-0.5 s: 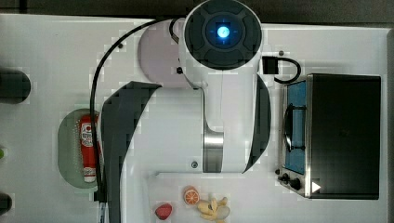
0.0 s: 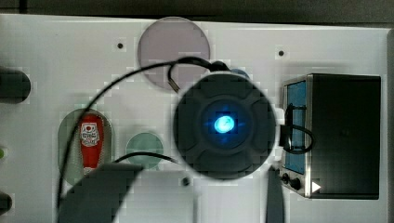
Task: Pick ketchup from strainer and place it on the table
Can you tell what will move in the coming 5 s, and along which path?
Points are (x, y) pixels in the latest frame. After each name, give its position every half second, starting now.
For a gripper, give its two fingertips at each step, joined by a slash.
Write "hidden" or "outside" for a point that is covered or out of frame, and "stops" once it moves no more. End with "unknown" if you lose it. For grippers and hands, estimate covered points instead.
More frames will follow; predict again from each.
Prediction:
red ketchup bottle: (91, 145) (91, 145) (91, 145) (91, 145) (91, 145) (91, 146) (91, 146) (92, 147) (95, 143) (106, 126) (117, 109)
gripper: (222, 148)/(192, 113) (150, 140)/(115, 115) (88, 149)/(51, 136) (69, 153)/(33, 147) (83, 160)/(52, 160) (93, 151)/(64, 149) (99, 143)/(73, 140) (95, 142)/(77, 140) (87, 149)/(69, 145) (56, 125)/(31, 116) (121, 103)/(98, 96)

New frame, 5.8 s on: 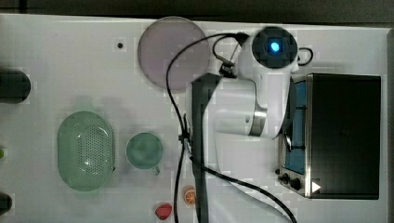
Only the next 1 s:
gripper: (252, 90)/(232, 81) (229, 118)/(211, 112) (209, 122)/(189, 117)

